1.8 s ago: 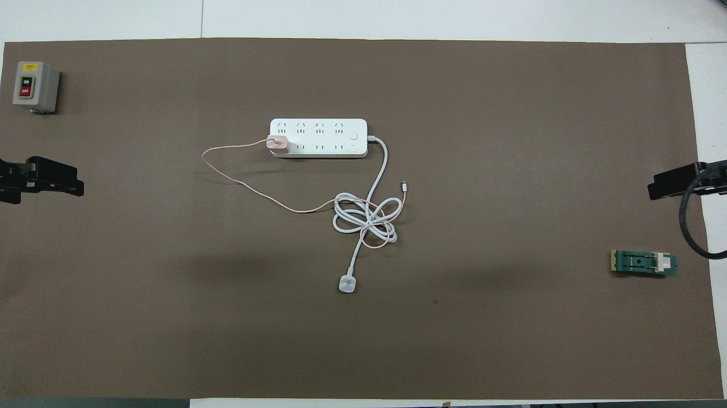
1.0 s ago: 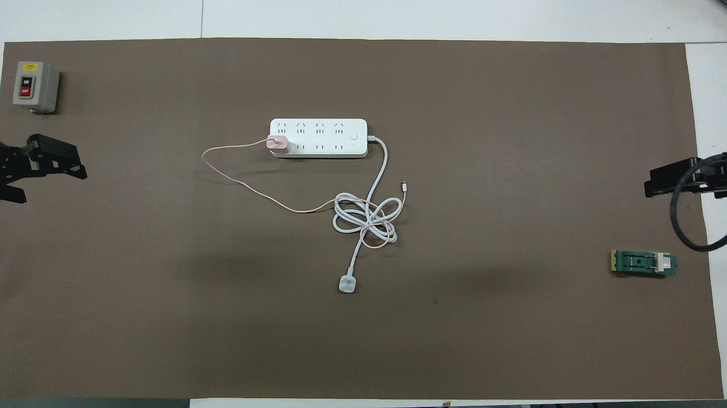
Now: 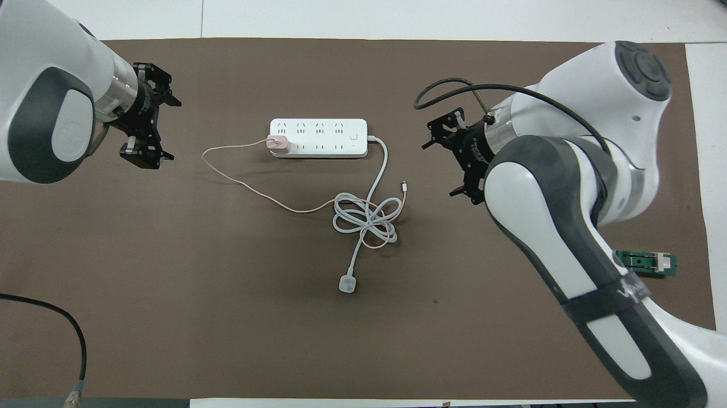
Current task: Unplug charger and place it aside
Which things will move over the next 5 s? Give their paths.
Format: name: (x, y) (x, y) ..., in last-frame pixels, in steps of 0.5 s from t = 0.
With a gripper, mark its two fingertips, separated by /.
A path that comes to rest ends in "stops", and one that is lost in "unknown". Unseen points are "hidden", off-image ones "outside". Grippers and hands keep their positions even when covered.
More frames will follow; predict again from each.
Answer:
robot's left gripper: (174, 105)/(167, 154) (218, 99)/(218, 143) (271, 105)/(274, 147) (280, 115)/(282, 154) (279, 119)/(279, 157) (274, 121)/(272, 154) (275, 130)/(274, 148) stops
robot's right gripper: (454, 190)/(428, 147) (389, 172)/(379, 129) (361, 156)/(358, 117) (344, 154)/(340, 116) stops

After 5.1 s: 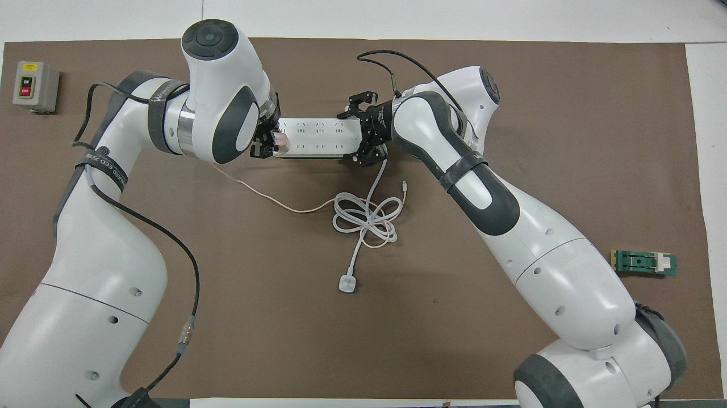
pink charger: (277, 142) (276, 141) (254, 127) (253, 136) (227, 133) (162, 133) (114, 162) (97, 207) (105, 219) (120, 213) (122, 211)
robot's left gripper: (275, 134)/(273, 146) (275, 134)/(273, 146) (252, 121)/(249, 135) (253, 130)/(248, 144) (233, 128)/(223, 138) (173, 121)/(158, 128) (111, 147)/(95, 151) (98, 209)/(83, 210) (110, 214)/(98, 214) (119, 211)/(101, 213) (119, 206)/(83, 209)
robot's right gripper: (346, 155)/(340, 119) (346, 155)/(340, 119) (345, 155)/(340, 119) (345, 155)/(340, 119) (343, 157)/(338, 120) (341, 147)/(337, 108) (380, 130)/(378, 86) (429, 118)/(425, 70) (477, 124)/(463, 75) (531, 132)/(502, 91) (607, 133)/(557, 117)

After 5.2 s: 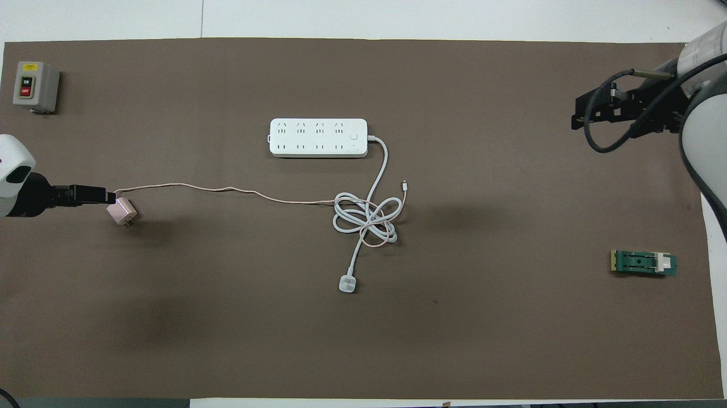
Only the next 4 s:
robot's left gripper: (109, 197)/(73, 201) (72, 181)/(26, 196) (22, 197)/outside (37, 198)/outside (52, 190)/outside (65, 189)/(5, 198) (71, 191)/(11, 198) (79, 196)/(19, 199) (79, 200)/(20, 203)
robot's right gripper: (632, 130)/(577, 123) (700, 149)/(636, 157) (724, 204)/(658, 215) (724, 193)/(661, 199) (722, 188)/(660, 193) stops

